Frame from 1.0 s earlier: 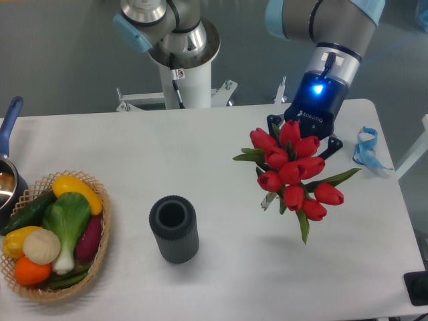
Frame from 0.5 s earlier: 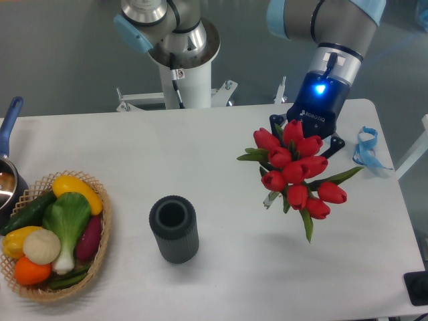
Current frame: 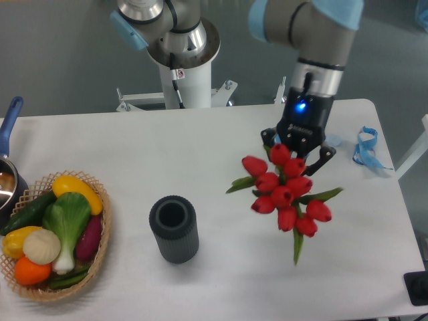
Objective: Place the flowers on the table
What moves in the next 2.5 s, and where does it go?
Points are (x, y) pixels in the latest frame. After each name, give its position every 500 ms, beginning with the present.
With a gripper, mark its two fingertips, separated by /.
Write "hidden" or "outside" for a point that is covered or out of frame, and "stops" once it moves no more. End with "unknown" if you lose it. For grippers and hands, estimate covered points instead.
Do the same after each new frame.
red tulip bouquet: (286, 191) (273, 209) (274, 225) (265, 239) (262, 251) (262, 251)
gripper: (292, 188)/(285, 186) (282, 193)/(276, 190) (285, 212)/(280, 209) (278, 230)/(270, 223) (297, 243)/(266, 222) (321, 216)/(280, 197)

